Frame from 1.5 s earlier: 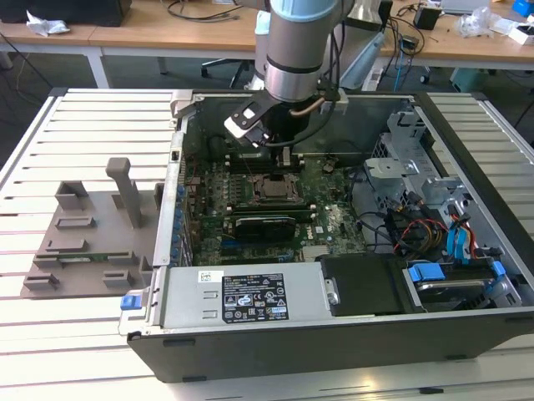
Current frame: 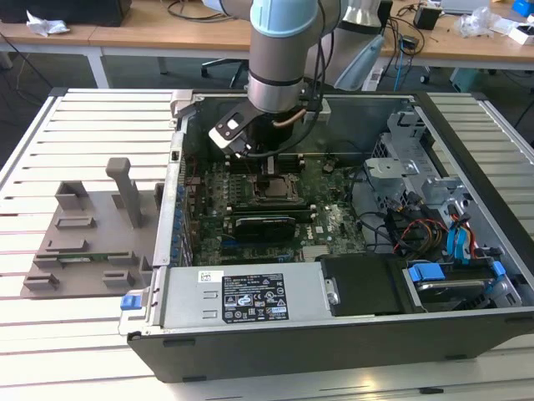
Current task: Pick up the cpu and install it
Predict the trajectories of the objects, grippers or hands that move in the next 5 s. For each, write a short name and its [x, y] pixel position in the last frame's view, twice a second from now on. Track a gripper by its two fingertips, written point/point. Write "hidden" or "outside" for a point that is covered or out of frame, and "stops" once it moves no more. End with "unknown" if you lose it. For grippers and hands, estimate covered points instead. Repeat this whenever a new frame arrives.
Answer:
gripper: [261, 190]/[261, 190] [260, 191]/[260, 191] [265, 191]/[265, 191] [269, 190]/[269, 190] [277, 189]/[277, 189] [281, 187]/[281, 187] [283, 177]/[283, 177] [284, 167]/[284, 167] [285, 160]/[285, 160] [287, 147]/[286, 147] [288, 137]/[288, 137]

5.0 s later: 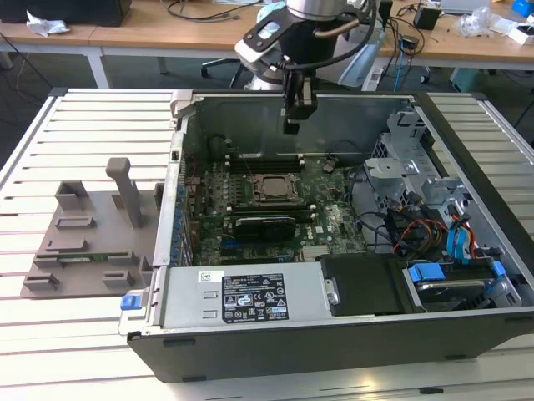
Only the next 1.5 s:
gripper: [288, 137]/[288, 137] [289, 128]/[289, 128] [290, 119]/[290, 119] [291, 111]/[291, 111]

